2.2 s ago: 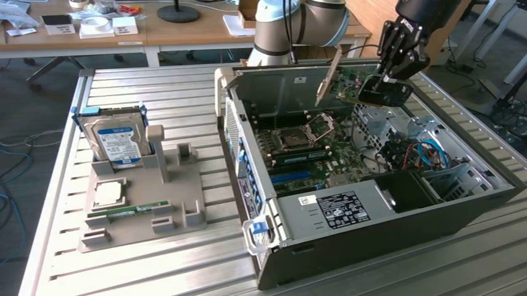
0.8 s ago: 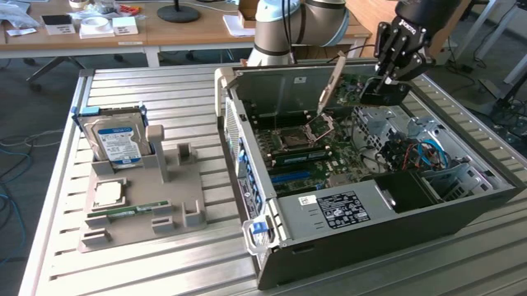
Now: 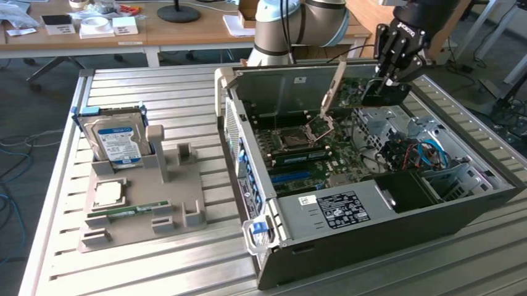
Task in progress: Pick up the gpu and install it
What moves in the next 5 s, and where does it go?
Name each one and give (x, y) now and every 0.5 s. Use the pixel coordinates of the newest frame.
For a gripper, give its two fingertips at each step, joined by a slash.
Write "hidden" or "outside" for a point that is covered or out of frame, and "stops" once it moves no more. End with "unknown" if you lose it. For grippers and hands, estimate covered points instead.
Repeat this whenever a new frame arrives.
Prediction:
green graphics card with black cooler: (365, 90) (362, 92) (360, 94) (358, 96) (356, 97) (355, 98) (354, 99) stops
gripper: (377, 86)/(381, 92) (373, 87)/(378, 93) (371, 88)/(375, 94) (368, 90)/(373, 96) (366, 92)/(370, 98) (366, 92)/(370, 98) (365, 93)/(369, 99) stops

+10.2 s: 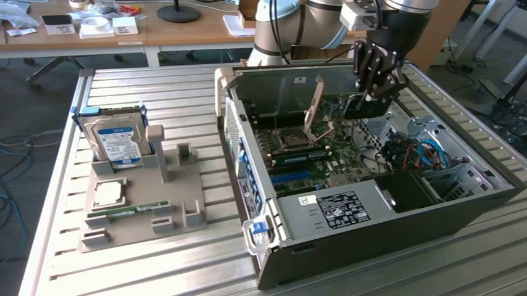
green graphics card with black cooler: (348, 106) (347, 108) (346, 109) (345, 111) (344, 112) (344, 113) (340, 114) (337, 114) (334, 115) stops
gripper: (358, 100)/(362, 106) (358, 100)/(362, 106) (357, 101)/(362, 107) (356, 103)/(360, 109) (354, 107)/(358, 113) (353, 107)/(357, 113) (348, 108)/(353, 114) (345, 109)/(349, 115) stops

